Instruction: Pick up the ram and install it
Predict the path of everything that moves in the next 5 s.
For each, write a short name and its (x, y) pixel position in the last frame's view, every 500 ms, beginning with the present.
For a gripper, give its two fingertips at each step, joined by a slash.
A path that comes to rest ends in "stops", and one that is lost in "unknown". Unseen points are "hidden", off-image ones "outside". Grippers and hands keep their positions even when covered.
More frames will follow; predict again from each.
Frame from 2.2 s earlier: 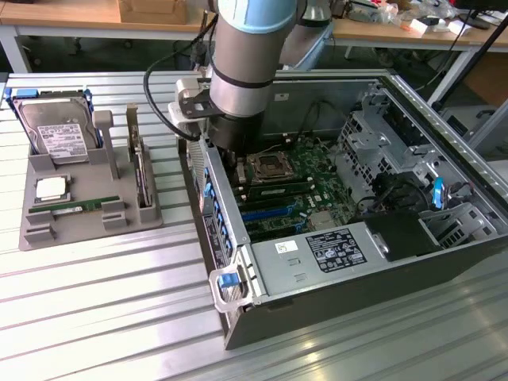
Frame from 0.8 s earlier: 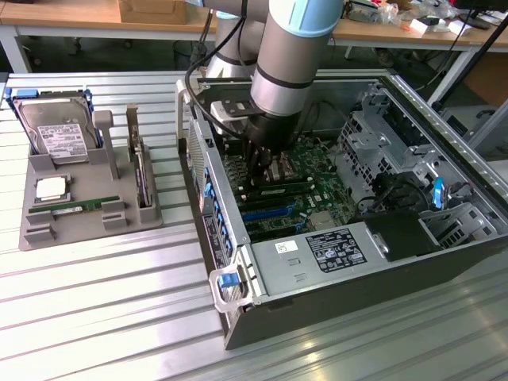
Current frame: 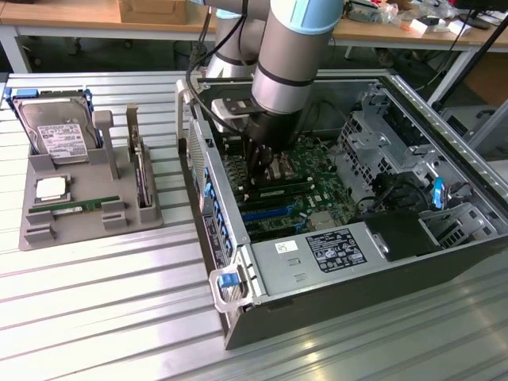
gripper: (251, 188)/(251, 188) (268, 184)/(269, 184) (287, 181)/(287, 181) (312, 177)/(312, 177) (326, 173)/(327, 173) (336, 162)/(336, 163) (341, 154)/(341, 154) stops

